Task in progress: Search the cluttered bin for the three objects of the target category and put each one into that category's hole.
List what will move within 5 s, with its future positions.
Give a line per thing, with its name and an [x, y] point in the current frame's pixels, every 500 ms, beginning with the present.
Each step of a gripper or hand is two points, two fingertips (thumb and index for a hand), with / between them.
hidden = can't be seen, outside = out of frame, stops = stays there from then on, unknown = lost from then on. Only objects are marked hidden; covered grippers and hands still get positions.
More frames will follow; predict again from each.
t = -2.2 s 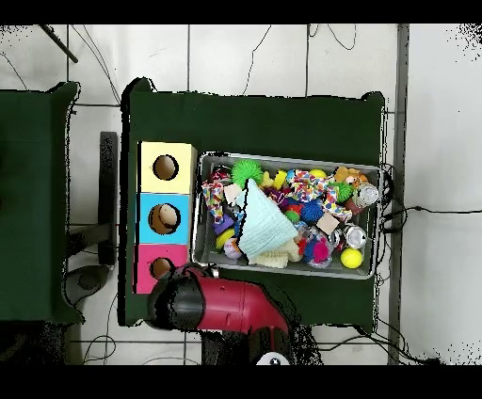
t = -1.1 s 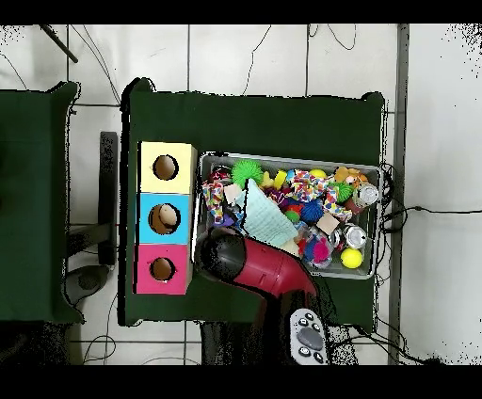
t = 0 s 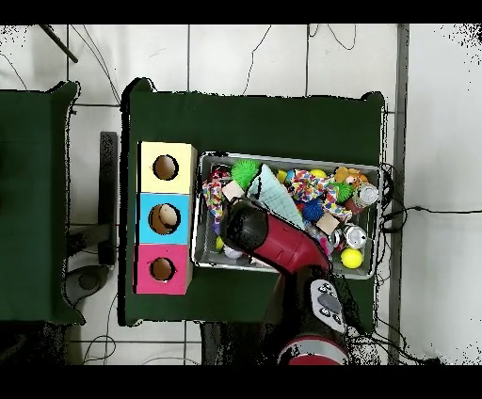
light blue cloth: [276, 203] [279, 199] [277, 199] [277, 199] [278, 199] [279, 199] [277, 199] [273, 206] [272, 209] [261, 216] [243, 233]
striped toy tiger: hidden hidden hidden hidden hidden hidden hidden hidden hidden [268, 196] [258, 201]
gripper: [245, 203]/[259, 208] [251, 194]/[265, 199] [249, 198]/[263, 202] [252, 220]/[267, 224] [269, 212]/[283, 217] [292, 184]/[306, 190] [284, 186]/[298, 192] [274, 197]/[287, 203] [278, 201]/[278, 201] [265, 207]/[265, 207] [242, 231]/[242, 231]

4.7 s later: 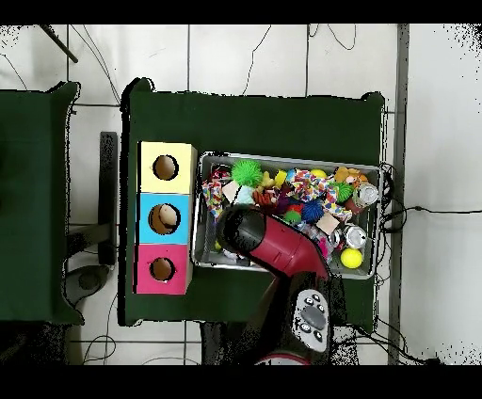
light blue cloth: [252, 224] [238, 239] [236, 242] [245, 235] [249, 224] stops
striped toy tiger: [264, 198] [255, 203] [254, 203] [254, 203] [254, 202] [254, 202] [254, 202] [254, 202] hidden hidden hidden
gripper: [256, 216]/[256, 216] [240, 236]/[240, 236] [236, 235]/[249, 241] [247, 223]/[260, 229] [244, 209]/[258, 216] [235, 205]/[249, 211] [226, 206]/[241, 211] [224, 204]/[239, 209] [234, 187]/[249, 192] [245, 172]/[260, 177] [254, 168]/[268, 173]

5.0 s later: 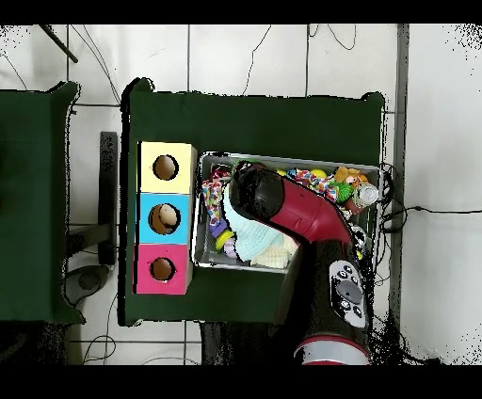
gripper: [254, 168]/[268, 173] [252, 174]/[267, 178] [251, 182]/[265, 185] [250, 191]/[264, 194] [249, 194]/[263, 196] [241, 198]/[255, 200] [240, 203]/[254, 203] [248, 208]/[262, 208] [254, 211]/[268, 210] [254, 215]/[267, 214] [251, 208]/[265, 208]

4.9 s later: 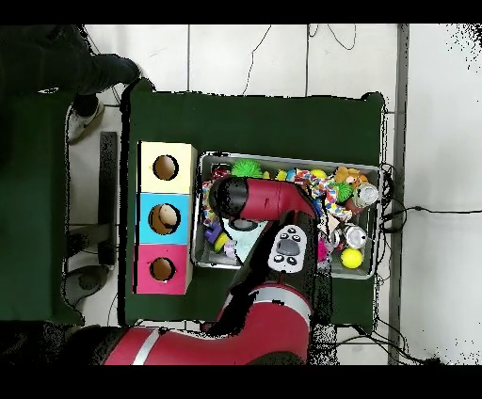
light blue cloth: [249, 225] [249, 225] [249, 225] [247, 222] [242, 216] [230, 211] [216, 211] [214, 208] [218, 205] stops
cream knitted cloth: hidden [273, 247] [273, 247] [272, 246] [270, 239] [265, 231] [262, 228] [263, 229] [270, 232] hidden [274, 233]
striped toy tiger: hidden hidden hidden [249, 193] [249, 185] [239, 176] [226, 174] [227, 181] [243, 198] [258, 204] [260, 209]
human hand: outside outside outside outside outside outside outside [0, 183]/[1, 187] [0, 191]/[1, 197] [0, 199]/[2, 206] outside
gripper: [252, 212]/[265, 211] [251, 203]/[265, 203] [254, 203]/[259, 203] [251, 197]/[254, 197] [251, 186]/[254, 186] [245, 179]/[249, 180] [228, 183]/[232, 183] [231, 188]/[235, 188] [240, 204]/[244, 204] [269, 211]/[273, 212] [267, 212]/[270, 213]

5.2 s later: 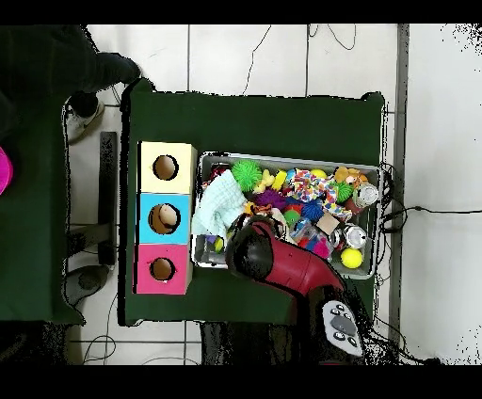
gripper: [264, 216]/[267, 217] [262, 217]/[265, 218] [256, 215]/[270, 218] [251, 215]/[266, 218] [247, 216]/[262, 219] [243, 210]/[258, 213] [240, 203]/[255, 206] [238, 205]/[253, 208] [242, 201]/[257, 204] [253, 189]/[268, 192] [260, 185]/[275, 188]

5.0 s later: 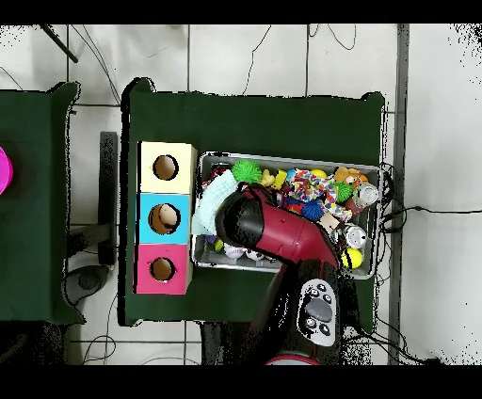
gripper: [260, 185]/[275, 188] [257, 199]/[271, 202] [253, 211]/[268, 214] [257, 208]/[272, 212] [255, 202]/[269, 206] [245, 207]/[259, 211] [238, 215]/[252, 218] [236, 220]/[237, 221] [238, 221]/[238, 221] [238, 221]/[238, 221] [237, 204]/[237, 204]

